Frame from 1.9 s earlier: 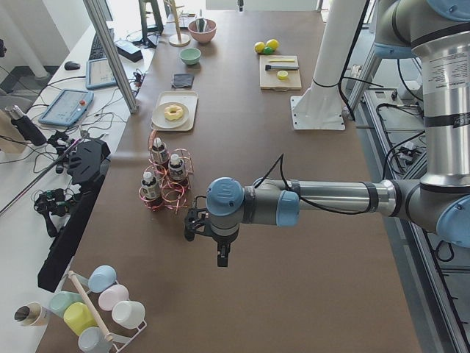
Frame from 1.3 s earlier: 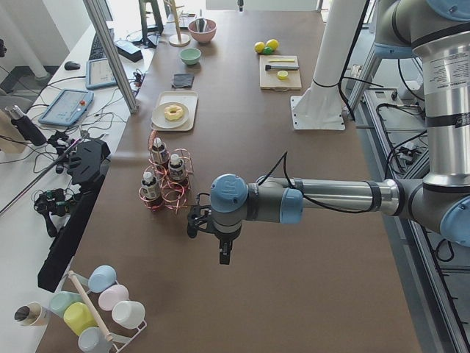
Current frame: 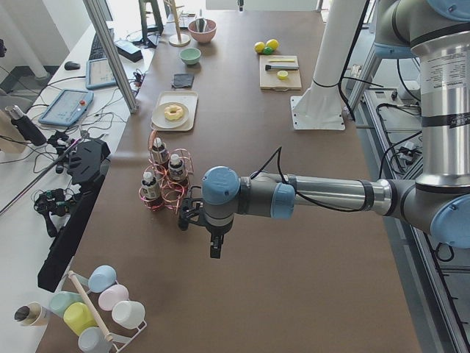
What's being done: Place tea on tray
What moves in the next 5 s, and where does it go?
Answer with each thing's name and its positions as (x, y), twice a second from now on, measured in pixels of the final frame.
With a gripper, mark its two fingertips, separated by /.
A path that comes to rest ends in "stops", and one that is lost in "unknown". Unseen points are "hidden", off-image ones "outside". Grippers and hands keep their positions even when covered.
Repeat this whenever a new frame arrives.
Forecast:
robot's left gripper: (213, 249)/(217, 223) (192, 238)/(202, 212) (173, 211)/(187, 190) (164, 176)/(179, 158) (168, 160)/(180, 144) (173, 163)/(182, 147) (173, 170)/(179, 154) (170, 167)/(176, 152) (173, 165)/(178, 152) stops

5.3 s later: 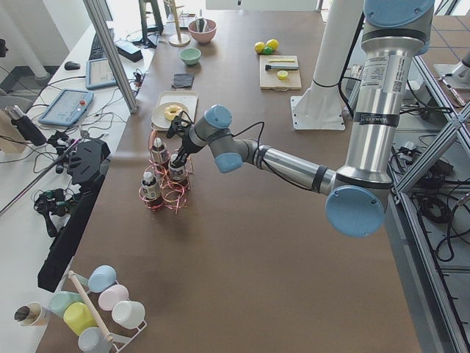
tea bottle with white cap: (177, 171) (177, 171) (176, 168) (175, 163) (174, 159) (177, 143) (190, 127) (207, 114) (224, 100) (230, 97) (231, 97)
robot's left gripper: (175, 164)/(180, 153) (172, 165)/(177, 155) (172, 165)/(176, 156) (169, 161)/(173, 155) (166, 149)/(169, 143) (167, 128)/(170, 122) (181, 105)/(184, 100) (204, 85)/(208, 81) (220, 82)/(223, 79) (228, 83)/(231, 79) (229, 83)/(232, 79)

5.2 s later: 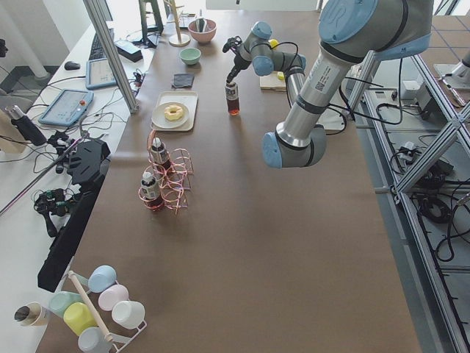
robot's left gripper: (228, 83)/(231, 79) (226, 83)/(232, 76) (217, 86)/(226, 74) (207, 114)/(218, 101) (199, 160)/(213, 145) (198, 200)/(213, 183) (206, 217)/(220, 199) (209, 222)/(223, 203) stops
robot's right gripper: (235, 5)/outside (235, 5)/outside (234, 4)/outside (226, 8)/(224, 5) (216, 32)/(215, 29) (221, 57)/(223, 51) (230, 73)/(232, 64) (235, 83)/(236, 73) (233, 86)/(234, 76) (229, 89)/(231, 81) (229, 88)/(231, 80)

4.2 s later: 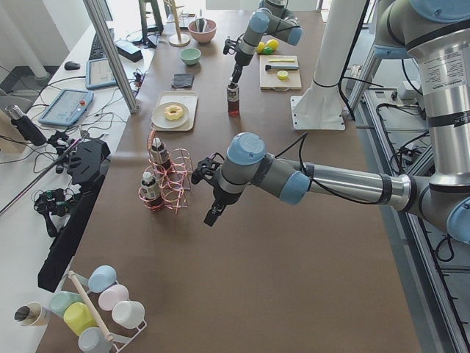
tea bottle with white cap: (233, 98) (233, 98) (233, 98) (232, 97) (221, 89) (210, 81) (200, 78) (192, 80) (183, 83) stops
robot's left gripper: (210, 223)/(224, 203) (210, 223)/(224, 203) (210, 223)/(223, 203) (210, 223)/(223, 203) (209, 222)/(223, 202) (214, 233)/(226, 212) (215, 238)/(226, 214) stops
robot's right gripper: (230, 88)/(232, 79) (229, 89)/(231, 81) (229, 87)/(230, 80) (229, 86)/(230, 80) (223, 80)/(224, 76) (206, 65)/(207, 62) (187, 63)/(188, 59) (176, 68)/(177, 64) (174, 70)/(175, 66) stops

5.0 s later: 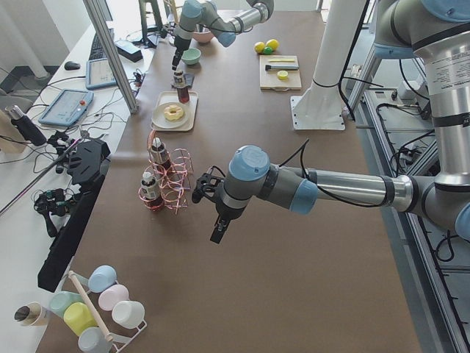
robot's left gripper: (215, 239)/(225, 215) (217, 244)/(226, 220) (232, 265)/(238, 239) (245, 273)/(248, 246) (246, 272)/(250, 244) (248, 273)/(251, 246) (253, 283)/(254, 255) (253, 285)/(255, 258) stops
robot's right gripper: (173, 71)/(176, 65) (170, 63)/(175, 55) (176, 29)/(180, 25) (204, 19)/(204, 15) (229, 19)/(228, 12) (236, 16)/(235, 8) (239, 14)/(237, 7) (242, 13)/(241, 7) stops

